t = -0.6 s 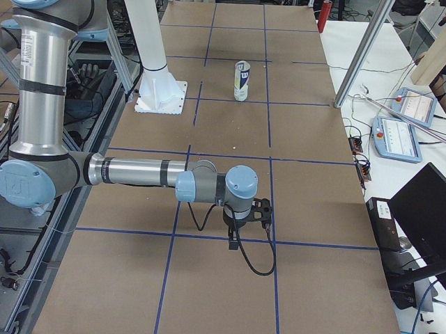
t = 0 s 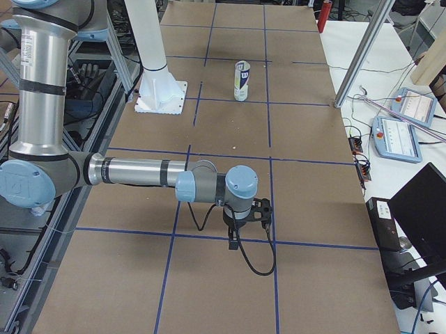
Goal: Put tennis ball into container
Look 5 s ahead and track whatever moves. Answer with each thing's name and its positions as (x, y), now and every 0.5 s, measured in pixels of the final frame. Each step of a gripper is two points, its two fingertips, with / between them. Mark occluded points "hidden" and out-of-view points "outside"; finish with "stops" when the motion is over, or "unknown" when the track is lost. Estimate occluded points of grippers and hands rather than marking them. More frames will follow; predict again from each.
yellow tennis ball: hidden hidden hidden hidden hidden hidden hidden hidden (245, 62) (248, 53) (252, 43)
right gripper: outside outside outside (256, 31)/(259, 25) (249, 52)/(251, 46) (245, 64)/(245, 58) (244, 66)/(244, 61) (243, 68)/(243, 64) (246, 64)/(246, 59) (249, 55)/(249, 50) (253, 45)/(252, 40)

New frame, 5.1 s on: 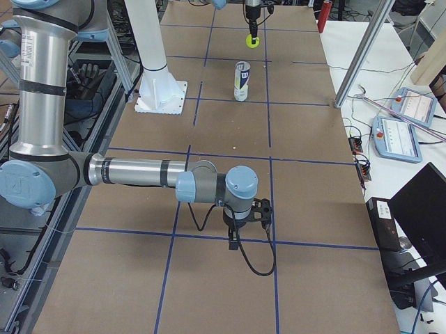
yellow tennis ball: (252, 41) (249, 48) (246, 55) (244, 62) (243, 67) (242, 71) stops
right gripper: (254, 44)/(253, 39) (251, 51)/(250, 46) (248, 58)/(247, 52) (247, 61)/(246, 55) (248, 60)/(246, 53) (251, 54)/(250, 46) (265, 32)/(264, 25) outside outside outside outside

